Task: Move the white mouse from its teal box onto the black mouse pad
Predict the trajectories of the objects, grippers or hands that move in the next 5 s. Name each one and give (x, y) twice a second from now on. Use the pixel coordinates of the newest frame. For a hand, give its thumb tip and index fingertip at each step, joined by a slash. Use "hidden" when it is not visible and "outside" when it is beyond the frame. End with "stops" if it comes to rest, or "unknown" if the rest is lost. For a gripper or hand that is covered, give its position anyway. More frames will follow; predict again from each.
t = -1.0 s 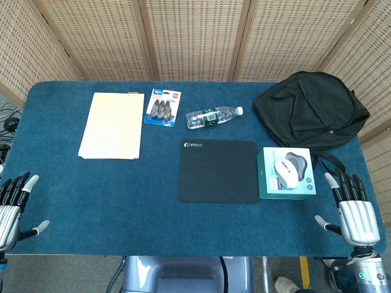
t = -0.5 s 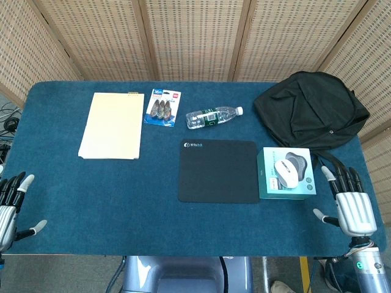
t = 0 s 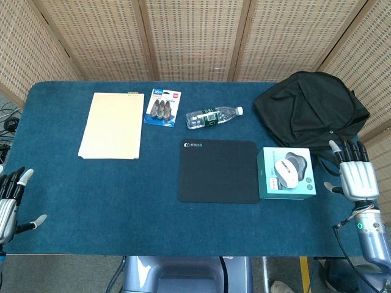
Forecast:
white computer mouse: (287, 173) (287, 173) (278, 166) (271, 161) (271, 161) (271, 161) (268, 159) (248, 162) (215, 172) stops
left robot hand: (46, 215)/(32, 170) (44, 215)/(29, 170) (42, 215)/(27, 169) (42, 214)/(26, 168) (43, 213)/(28, 167) (44, 211)/(30, 165) (44, 210)/(31, 164) (45, 209)/(32, 164) (47, 209)/(35, 164) (48, 208)/(37, 164) (49, 208)/(38, 164)
right robot hand: (325, 183)/(330, 141) (307, 179)/(312, 141) (285, 176)/(281, 141) (269, 172)/(261, 134) (275, 173)/(259, 137) (277, 172)/(258, 144) (272, 171)/(255, 147) (249, 174)/(233, 155) (210, 183)/(196, 175) (207, 183)/(196, 180) (210, 184)/(199, 181)

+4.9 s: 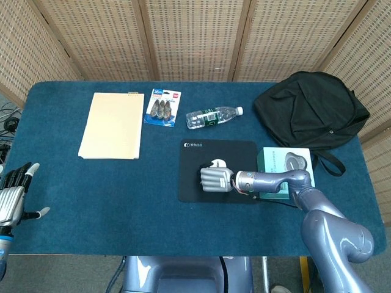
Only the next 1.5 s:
right robot hand: (211, 184)/(201, 183) (214, 183)/(197, 173) (250, 180)/(236, 157) (309, 186)/(306, 145)

